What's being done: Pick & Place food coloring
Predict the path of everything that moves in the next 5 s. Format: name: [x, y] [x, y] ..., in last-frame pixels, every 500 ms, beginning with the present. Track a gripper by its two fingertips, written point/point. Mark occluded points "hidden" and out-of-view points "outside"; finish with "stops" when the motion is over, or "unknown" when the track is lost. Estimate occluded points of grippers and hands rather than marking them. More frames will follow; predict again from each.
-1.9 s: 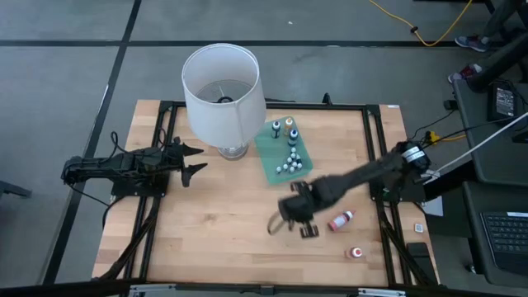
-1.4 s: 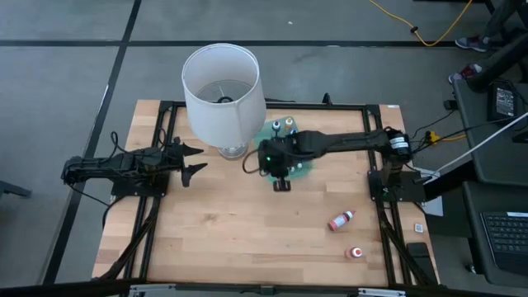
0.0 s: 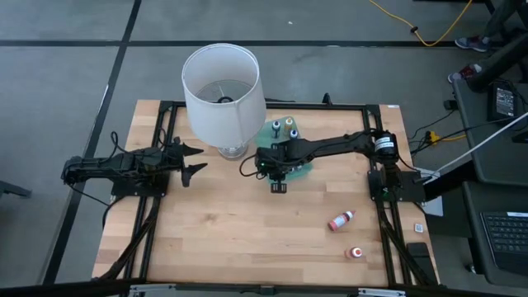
robot's right gripper: [272, 174]/[272, 172] [275, 177]/[275, 170] [283, 172]/[284, 159] [323, 200]/[327, 186] [356, 248]/[354, 230] [360, 257]/[356, 240] [357, 259]/[353, 242] [357, 258]/[354, 248] [354, 254]/[352, 246] [323, 215]/[322, 207] [295, 164]/[295, 158]

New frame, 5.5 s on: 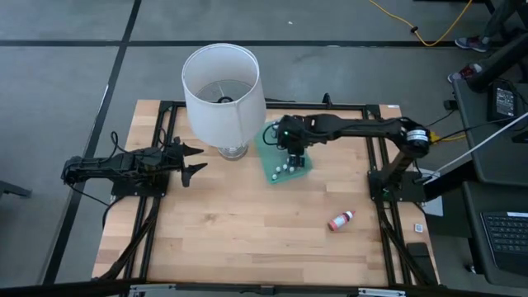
robot's right gripper: [289, 149]/[289, 142] [287, 147]/[287, 138] [288, 140]/[290, 129] [299, 152]/[298, 136] [339, 192]/[337, 172] [360, 210]/[354, 190] [359, 222]/[355, 202] [354, 224]/[349, 204] [354, 223]/[347, 204] [353, 222]/[350, 205] [350, 218]/[351, 202]

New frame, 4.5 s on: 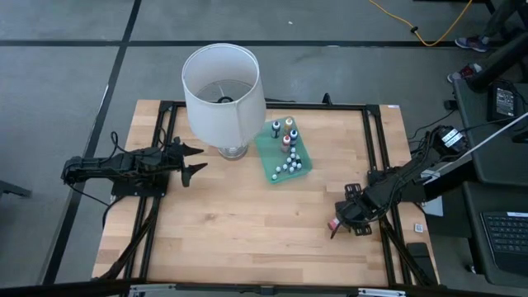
pink food coloring bottle: [340, 219] [339, 219] [339, 219] [339, 219] [339, 221] [338, 223] [335, 222] [333, 223] [330, 223] [322, 210] [306, 178]
robot's right gripper: [353, 222]/[350, 205] [350, 218]/[351, 202] [347, 216]/[353, 200] [342, 209]/[360, 210] [338, 204]/[355, 208] [333, 205]/[349, 210] [330, 207]/[345, 211] [329, 210]/[339, 212] [329, 211]/[335, 211] [313, 202]/[319, 199] [294, 176]/[298, 170]

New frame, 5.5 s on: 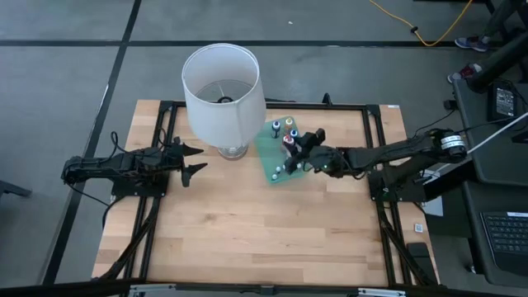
pink food coloring bottle: [290, 147] [280, 144] [273, 153] [273, 158] stops
robot's right gripper: [284, 142]/[289, 137] [274, 138]/[279, 134] [267, 147]/[272, 143] [263, 150]/[269, 144] [264, 144]/[270, 136] [285, 144]/[290, 135] [310, 156]/[314, 146] [321, 156]/[323, 149] [327, 151]/[328, 149] stops

